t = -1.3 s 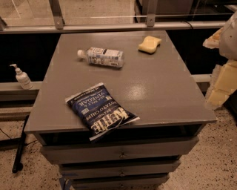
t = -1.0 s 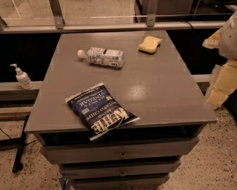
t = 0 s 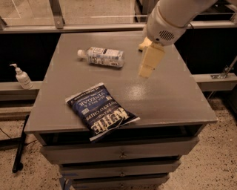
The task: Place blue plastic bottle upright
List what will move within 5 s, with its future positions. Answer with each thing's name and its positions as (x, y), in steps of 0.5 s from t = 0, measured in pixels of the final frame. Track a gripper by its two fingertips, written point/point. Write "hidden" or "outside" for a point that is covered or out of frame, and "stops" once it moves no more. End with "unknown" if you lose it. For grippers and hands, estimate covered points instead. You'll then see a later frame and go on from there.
clear plastic water bottle: (102, 58) (102, 58) (102, 58) (102, 58) (102, 58) (102, 58) (102, 58) (100, 47) (106, 37) (114, 31) (116, 38)
robot gripper with yellow fingers: (143, 79)/(145, 33) (123, 75)/(127, 35) (108, 72)/(113, 37) (99, 71)/(104, 40) (96, 73)/(101, 43) (96, 73)/(99, 46) (96, 69)/(98, 48) (95, 57)/(97, 41) (100, 46)/(103, 32) (107, 39)/(110, 25) (107, 46)/(110, 32)

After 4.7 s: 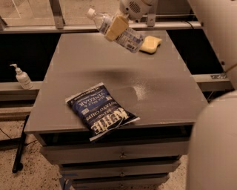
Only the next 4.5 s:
clear plastic water bottle: (117, 31) (116, 39) (130, 41) (147, 43) (155, 48) (161, 52) (162, 54) stops
robot gripper with yellow fingers: (108, 39)/(112, 26) (108, 47)/(111, 33) (121, 48)/(124, 34) (137, 48)/(140, 35) (146, 52)/(151, 40) (153, 55)/(158, 44) (154, 57)/(159, 45) (154, 58)/(160, 45) (154, 58)/(160, 45) (156, 69)/(168, 41)

